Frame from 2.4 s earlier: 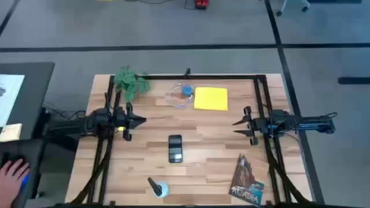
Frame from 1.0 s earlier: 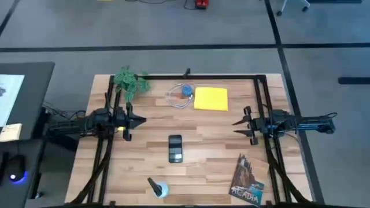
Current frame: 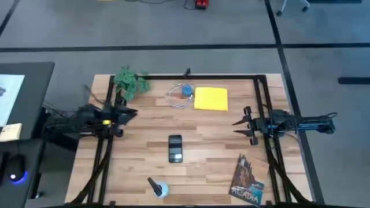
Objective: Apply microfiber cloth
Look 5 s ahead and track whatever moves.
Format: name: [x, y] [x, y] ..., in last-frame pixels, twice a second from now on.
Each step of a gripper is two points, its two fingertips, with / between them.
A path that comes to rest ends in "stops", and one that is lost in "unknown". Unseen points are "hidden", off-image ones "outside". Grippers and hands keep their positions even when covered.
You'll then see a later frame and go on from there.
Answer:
spray bottle with black nozzle: [160, 188] [160, 188] [160, 188] [160, 188] hidden hidden [161, 188] [161, 187] [161, 188] [163, 182] [164, 170]
left gripper: [138, 114]/[138, 110] [154, 136]/[156, 130] [166, 153]/[165, 145] [157, 182]/[156, 172] [154, 190]/[155, 179] [154, 189]/[158, 179] [155, 187]/[160, 181] [156, 186]/[160, 182] [157, 186]/[160, 182] [159, 179]/[162, 175] [161, 165]/[165, 162]

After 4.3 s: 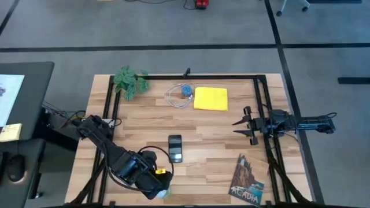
spray bottle with black nozzle: [162, 189] [164, 173] [158, 179] [149, 175] [148, 148] [148, 142] stops
left gripper: [157, 185]/[161, 182] [161, 169]/[165, 166] [154, 172]/[158, 170] [143, 171]/[147, 168] [139, 146]/[143, 142] [142, 137]/[145, 134] [145, 137]/[147, 133] [146, 138]/[148, 131] [150, 127]/[150, 117] [155, 109]/[151, 98] [156, 108]/[152, 98]
right gripper: [233, 131]/[232, 125] [233, 131]/[232, 125] [233, 131]/[232, 125] [233, 131]/[232, 125] [233, 131]/[232, 125] [233, 131]/[232, 125] [233, 131]/[232, 125] [233, 131]/[232, 125] [233, 129]/[232, 123] [232, 127]/[231, 120] [232, 120]/[233, 114]

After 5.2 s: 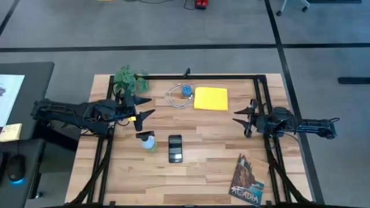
yellow microfiber cloth: [211, 99] [211, 99] [211, 99] [211, 99] [211, 99] [212, 111] [211, 127] [208, 140] stops
left gripper: [156, 110]/[152, 99] [151, 100]/[146, 90] [149, 98]/[143, 89] [149, 102]/[143, 95] [148, 105]/[142, 97] stops
right gripper: [232, 119]/[234, 113] [225, 123]/[224, 116] [214, 99]/[216, 92] [212, 99]/[214, 90] [208, 105]/[210, 96] [210, 112]/[211, 107] [209, 126]/[210, 123] [204, 141]/[205, 137] [200, 139]/[202, 132] [198, 138]/[199, 132] [195, 141]/[195, 135]

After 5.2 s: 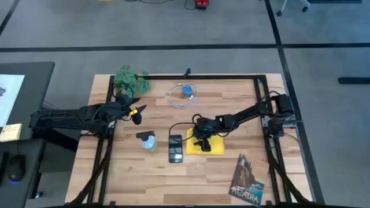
spray bottle with black nozzle: [148, 142] [148, 142] [148, 142] [148, 142] [148, 142] [148, 142] [150, 146] [159, 160] [165, 178] [165, 180] [166, 181]
left gripper: [147, 105]/[141, 98] [143, 99]/[138, 92] [146, 119]/[142, 108] [149, 139]/[148, 127] [148, 141]/[148, 131] [146, 139]/[147, 133] [146, 142]/[148, 138] [152, 155]/[154, 151] [159, 175]/[161, 172] [162, 181]/[164, 177] [165, 181]/[166, 174]
right gripper: [194, 144]/[194, 137] [197, 140]/[197, 136] [194, 137]/[194, 130] [193, 139]/[192, 129] [193, 145]/[192, 136] [194, 150]/[191, 141] [194, 155]/[191, 145] stops

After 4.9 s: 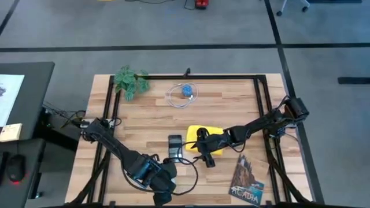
black smartphone: [175, 148] [175, 148] [175, 148] [175, 144] [174, 128] [176, 128] [181, 129] [179, 131] [171, 122] stops
left gripper: [165, 182]/[166, 177] [165, 176]/[166, 164] [152, 152]/[152, 141] [152, 144]/[151, 135] [161, 138]/[159, 131] [173, 130]/[171, 124] [184, 127]/[182, 121] [182, 129]/[179, 124] [176, 122]/[174, 118] [165, 122]/[164, 118] [165, 124]/[163, 120]
right gripper: [193, 158]/[190, 148] [193, 156]/[190, 147] [186, 148]/[183, 140] [178, 148]/[171, 140] [179, 129]/[174, 123] [182, 119]/[181, 111] [182, 120]/[180, 112] [182, 124]/[180, 116] [182, 124]/[180, 116] [182, 124]/[180, 116] [178, 124]/[177, 117]

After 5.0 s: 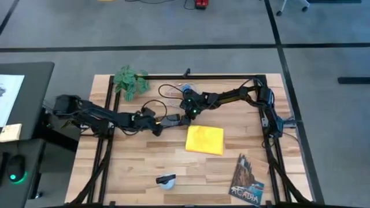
black smartphone: [169, 121] [171, 119] [171, 119] [169, 120] [167, 120] [172, 120] [175, 120] [177, 119] [178, 118] [177, 116] [175, 115]
left gripper: [165, 124]/[163, 120] [166, 122]/[165, 118] [169, 123]/[167, 118] [169, 122]/[166, 118] [167, 122]/[164, 118] [168, 124]/[166, 120] [171, 124]/[168, 120] [173, 124]/[170, 120] stops
right gripper: [178, 124]/[177, 117] [177, 124]/[176, 117] [179, 122]/[177, 115] [179, 120]/[178, 113] [179, 119]/[179, 112] [179, 118]/[178, 113] [181, 117]/[179, 112] [182, 117]/[180, 112] [182, 119]/[179, 112] [181, 122]/[177, 113] [181, 118]/[179, 109]

